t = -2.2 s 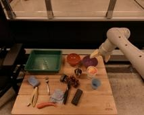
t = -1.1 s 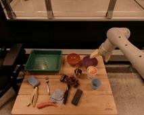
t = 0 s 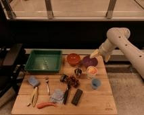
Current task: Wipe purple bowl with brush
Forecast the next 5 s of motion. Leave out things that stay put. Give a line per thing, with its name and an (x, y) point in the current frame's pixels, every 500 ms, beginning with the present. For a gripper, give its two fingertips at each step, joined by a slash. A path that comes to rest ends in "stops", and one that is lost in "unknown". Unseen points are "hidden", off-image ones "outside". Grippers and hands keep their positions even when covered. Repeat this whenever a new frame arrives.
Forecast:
robot's right gripper: (106, 62)/(92, 58) (108, 63)/(95, 58) (111, 70)/(98, 64) (108, 77)/(94, 73) (105, 82)/(91, 79) (105, 83)/(91, 80) (100, 89)/(87, 86) (98, 87)/(85, 85) (97, 91)/(84, 88) (90, 95)/(78, 93) (87, 96)/(75, 94)

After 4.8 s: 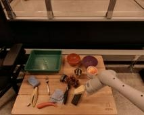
black-handled dish brush: (66, 89) (66, 89) (66, 89) (66, 89) (64, 87) stops
robot's right gripper: (87, 96)/(75, 94) (86, 96)/(74, 94) (77, 94)/(65, 94) (69, 91)/(56, 93) (69, 86)/(57, 88) (72, 86)/(59, 87) (74, 87)/(61, 88) stops

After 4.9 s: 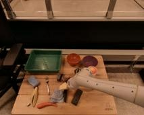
black-handled dish brush: (63, 87) (63, 87) (63, 87) (57, 87) (57, 87) (58, 86) (59, 85) (61, 82) (69, 75) (77, 71) (81, 71)
grey-blue cloth: (57, 96) (57, 96) (57, 96) (54, 97) stops
robot's right gripper: (74, 88)/(61, 89) (74, 88)/(61, 89) (68, 87)/(57, 88) (60, 87)/(58, 87) (61, 87)/(60, 87) (61, 87)/(61, 87) (62, 87)/(61, 87) (64, 84)/(63, 84) (72, 76)/(71, 76) (85, 71)/(84, 70) (85, 70)/(85, 70)

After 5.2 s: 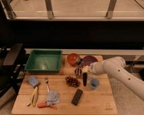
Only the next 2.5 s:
black-handled dish brush: (82, 70) (84, 75) (88, 75) (92, 72) (95, 69) (99, 66)
robot's right gripper: (86, 72)/(85, 71) (87, 76)/(86, 76) (91, 76)/(90, 76) (97, 76)/(96, 76) (99, 73)/(99, 73) (102, 68)/(101, 67)

